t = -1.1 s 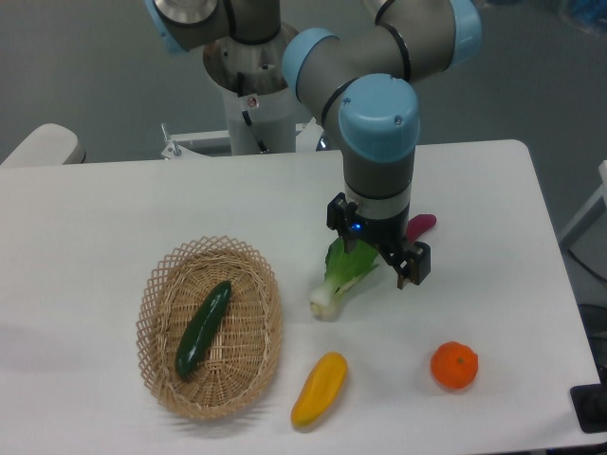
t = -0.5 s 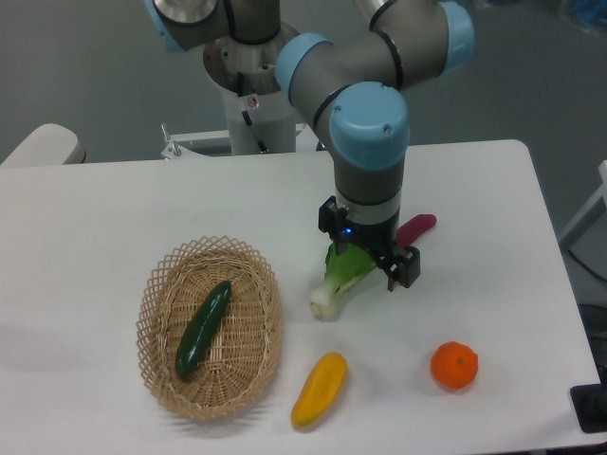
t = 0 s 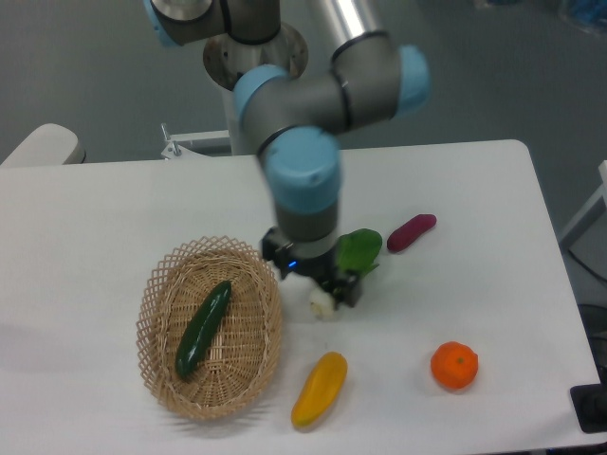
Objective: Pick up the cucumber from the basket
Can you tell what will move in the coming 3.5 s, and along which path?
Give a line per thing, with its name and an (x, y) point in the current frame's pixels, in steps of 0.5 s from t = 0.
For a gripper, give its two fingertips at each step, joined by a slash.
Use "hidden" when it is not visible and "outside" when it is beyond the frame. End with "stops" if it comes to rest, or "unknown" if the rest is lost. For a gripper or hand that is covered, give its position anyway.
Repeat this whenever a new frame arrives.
dark green cucumber: (203, 329) (203, 329) (203, 329) (204, 329) (205, 330) (207, 335) (242, 341) (321, 330)
gripper: (339, 303)/(290, 275) (271, 317)/(219, 302) (243, 322)/(195, 308) (231, 319)/(185, 303) (218, 324)/(201, 318) (217, 327)/(205, 322) (244, 335)/(231, 329) (336, 324)/(321, 317)

